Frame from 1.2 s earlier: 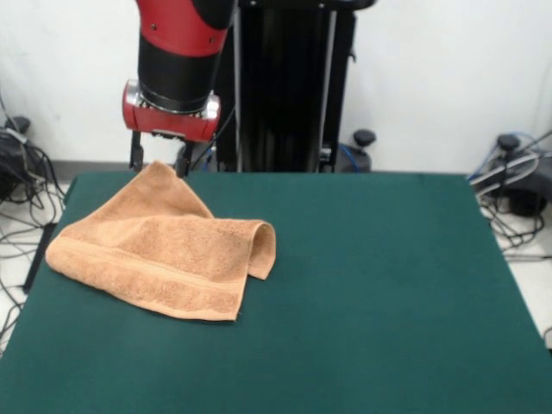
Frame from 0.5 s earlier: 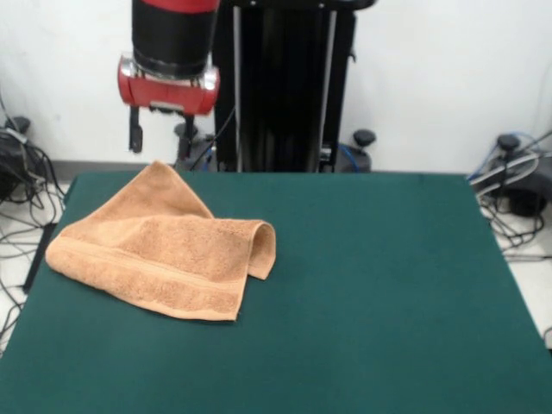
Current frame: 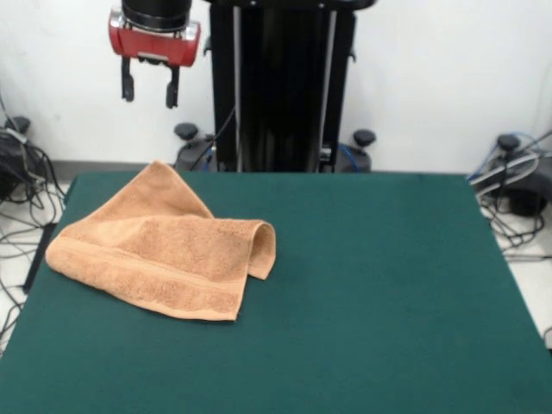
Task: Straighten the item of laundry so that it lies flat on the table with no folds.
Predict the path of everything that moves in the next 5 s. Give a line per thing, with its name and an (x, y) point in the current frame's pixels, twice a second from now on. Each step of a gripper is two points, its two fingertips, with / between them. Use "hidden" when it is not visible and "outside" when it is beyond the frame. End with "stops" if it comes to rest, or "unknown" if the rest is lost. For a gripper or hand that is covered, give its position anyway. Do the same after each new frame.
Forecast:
gripper: (169, 107)/(137, 103) (177, 128)/(148, 127) (201, 146)/(175, 148) (218, 151)/(193, 153) (224, 160)/(199, 163) (224, 161)/(199, 164) (213, 166)/(188, 169) (197, 172)/(171, 173) (199, 178)/(172, 180) (199, 191)/(173, 194) (195, 191)/(170, 194)

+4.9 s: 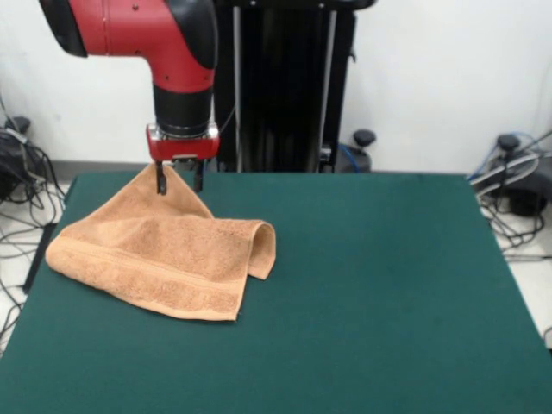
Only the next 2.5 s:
gripper: (196, 192)/(171, 194) (187, 186)/(162, 189) (177, 179)/(152, 181) (181, 173)/(158, 176) (181, 175)/(159, 178) (183, 179)/(161, 182)

